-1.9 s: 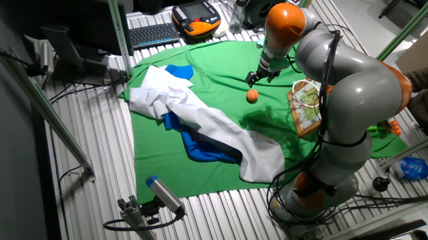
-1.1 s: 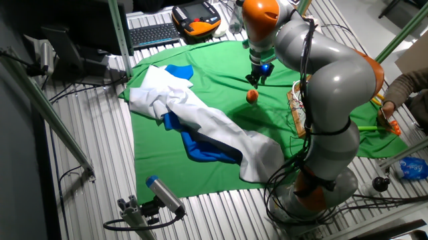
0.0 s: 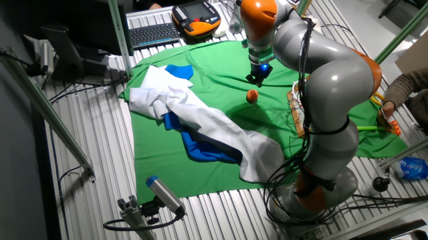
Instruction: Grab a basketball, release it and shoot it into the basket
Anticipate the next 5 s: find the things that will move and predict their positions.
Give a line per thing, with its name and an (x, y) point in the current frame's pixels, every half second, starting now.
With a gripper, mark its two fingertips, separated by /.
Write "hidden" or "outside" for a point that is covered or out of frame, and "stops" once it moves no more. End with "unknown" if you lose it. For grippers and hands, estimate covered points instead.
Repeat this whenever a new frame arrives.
gripper: (259, 85)/(259, 85) (259, 85)/(259, 85) (259, 85)/(259, 85) (259, 85)/(259, 85) (254, 84)/(260, 82) (249, 87)/(262, 84) (245, 90)/(262, 85) (245, 94)/(261, 89) (245, 95)/(261, 90) (247, 96)/(260, 92) (249, 93)/(258, 89)

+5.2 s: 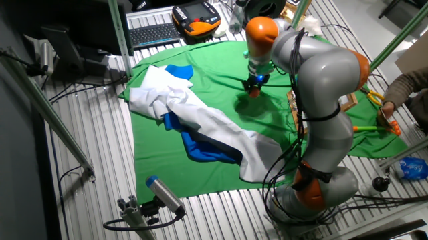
small orange basketball: (254, 92) (261, 91) (266, 85) (269, 81) (277, 79) (293, 76) (304, 77) (304, 79) (297, 90) (290, 103) (275, 119)
gripper: (249, 92)/(258, 88) (257, 91)/(266, 87) (261, 86)/(271, 82) (263, 81)/(274, 78) (271, 80)/(281, 77) (287, 77)/(297, 73) (298, 77)/(308, 72) (300, 80)/(310, 76) (297, 83)/(307, 78) (296, 83)/(307, 78) (292, 82)/(310, 76)

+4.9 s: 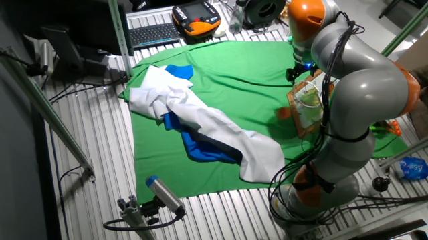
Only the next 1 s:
small orange basketball: (284, 113) (239, 143) (240, 143)
gripper: (293, 83)/(310, 76) (287, 79)/(300, 74) (280, 85)/(286, 83)

